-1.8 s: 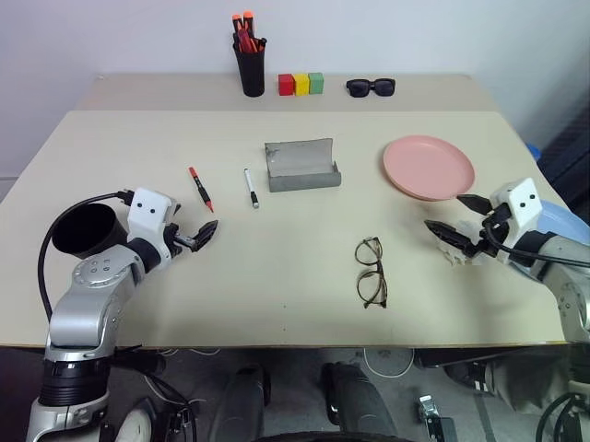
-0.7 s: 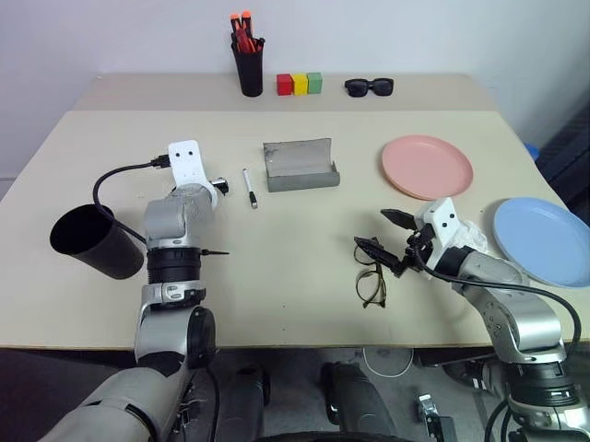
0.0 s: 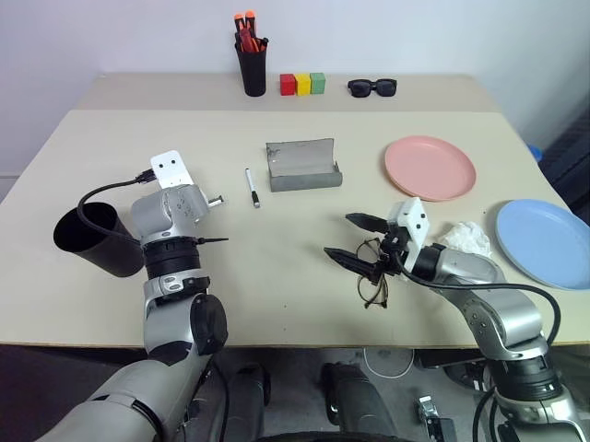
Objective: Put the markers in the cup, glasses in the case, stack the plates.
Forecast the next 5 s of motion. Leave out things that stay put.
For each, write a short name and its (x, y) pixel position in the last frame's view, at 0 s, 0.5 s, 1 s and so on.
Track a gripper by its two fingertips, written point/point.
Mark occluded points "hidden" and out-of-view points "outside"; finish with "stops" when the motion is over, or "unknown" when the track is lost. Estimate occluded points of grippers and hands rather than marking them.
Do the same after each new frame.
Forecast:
red and black marker: hidden (98, 95) (18, 128) (36, 178) (121, 194) hidden (155, 200) hidden hidden hidden (230, 215)
left gripper: (192, 197)/(199, 196) (110, 130)/(118, 128) (40, 167)/(49, 164) (25, 213)/(47, 205) (20, 221)/(73, 201) (79, 185)/(143, 165) (126, 187)/(176, 172) (143, 203)/(165, 197) (175, 209)/(182, 208) (195, 216)/(218, 213) (209, 215)/(234, 212)
right gripper: (324, 249)/(345, 215) (289, 241)/(309, 209) (272, 253)/(288, 218) (265, 260)/(280, 223) (261, 264)/(276, 226) (259, 263)/(274, 226) (257, 258)/(274, 223) stops

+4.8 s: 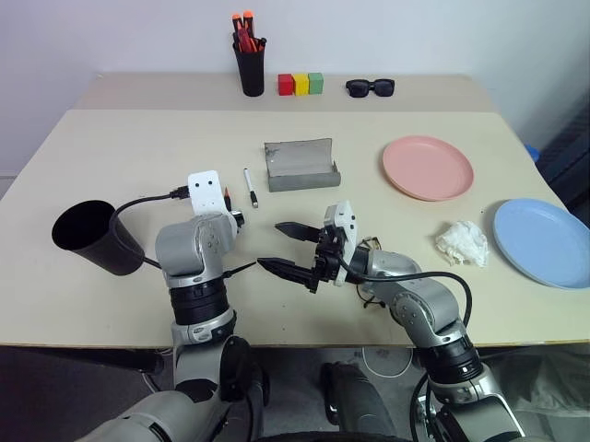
red and black marker: (230, 215) (213, 194) (119, 120) (28, 168) hidden (107, 228) (104, 227) (104, 227) (104, 227) hidden (104, 227)
white marker with black cap: (251, 188) (251, 188) (251, 188) (251, 188) (251, 188) (251, 188) (251, 188) hidden hidden (45, 118) (42, 166)
left gripper: (199, 217)/(240, 213) (204, 193)/(213, 191) (117, 122)/(125, 120) (18, 166)/(35, 160) (14, 202)/(65, 183) (82, 188)/(140, 173) (207, 180)/(252, 175) (228, 181)/(254, 178) (223, 155)/(229, 154) (42, 124)/(54, 121) (38, 170)/(49, 166)
right gripper: (256, 260)/(274, 226) (257, 258)/(275, 224) (257, 257)/(275, 223) (256, 255)/(274, 222) (255, 255)/(274, 223) (267, 248)/(286, 217) (291, 235)/(313, 207) (301, 234)/(324, 207) (301, 236)/(324, 208) (263, 248)/(283, 215) (256, 253)/(275, 219)

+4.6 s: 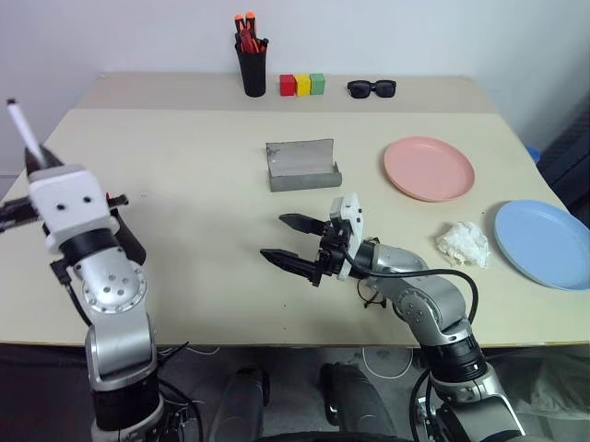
white marker with black cap: (31, 143) (45, 172) hidden (87, 245) stops
gray glasses case: (301, 166) (301, 166) (301, 166) (301, 166) (301, 166) (299, 182) (296, 208) (293, 231) stops
brown-framed eyeglasses: (372, 273) (372, 273) (372, 273) (372, 273) (372, 273) (372, 273) (372, 273) (372, 273) (372, 273) (362, 262) (338, 235)
left gripper: (27, 147)/(40, 144) (41, 176)/(51, 172) (28, 190)/(67, 178) (136, 176)/(191, 172) (265, 172)/(296, 181) (295, 193)/(307, 204) (291, 221)/(297, 230) (289, 237)/(291, 259) (288, 256)/(295, 282) (283, 264)/(294, 292) (270, 255)/(285, 280)
right gripper: (260, 250)/(278, 216) (255, 254)/(274, 220) (253, 254)/(272, 220) (269, 242)/(292, 212) (320, 238)/(349, 211) (346, 241)/(379, 215) (347, 243)/(380, 217) (354, 244)/(387, 217) (365, 259)/(396, 245) (362, 257)/(387, 251) (337, 231)/(352, 226)

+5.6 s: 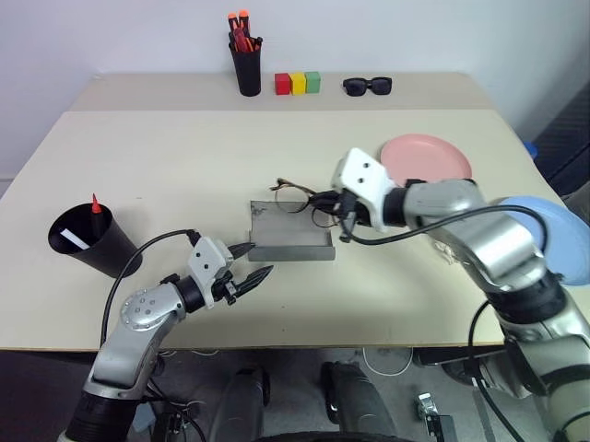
gray glasses case: (293, 231) (294, 232) (295, 233) (294, 234) (292, 241) (289, 253) (288, 261) stops
brown-framed eyeglasses: (309, 203) (297, 220) (298, 236) (296, 242) (294, 244) hidden hidden hidden hidden hidden hidden
pink plate: (429, 168) (429, 168) (429, 168) (429, 168) (429, 168) (429, 168) (438, 170) (484, 183) (530, 196) (550, 216) (552, 240)
left gripper: (255, 244)/(274, 265) (253, 222)/(267, 235) (259, 194)/(265, 200) (282, 186)/(285, 189) (294, 201)/(297, 204) (288, 227)/(290, 230) (289, 244)/(292, 248) (310, 240)/(313, 244) (330, 236)/(334, 239) (338, 237)/(341, 239) (336, 239)/(339, 242)
right gripper: (308, 200)/(311, 195) (297, 217)/(302, 204) (299, 234)/(306, 208) (321, 254)/(333, 225) (344, 258)/(360, 232) (358, 231)/(377, 211) (381, 201)/(404, 188) (434, 210)/(449, 199) (487, 218)/(495, 209) (485, 234)/(497, 222) (446, 256)/(470, 236)

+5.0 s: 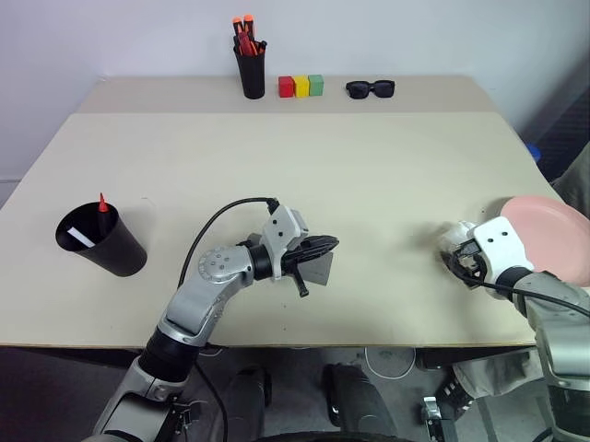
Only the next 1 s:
crumpled white tissue: (464, 243) (527, 221) (536, 216)
left gripper: (336, 239)/(339, 242) (336, 236)/(338, 239) (288, 195)/(292, 197)
right gripper: (446, 256)/(470, 236) (522, 225)/(530, 221) (492, 200)/(533, 191)

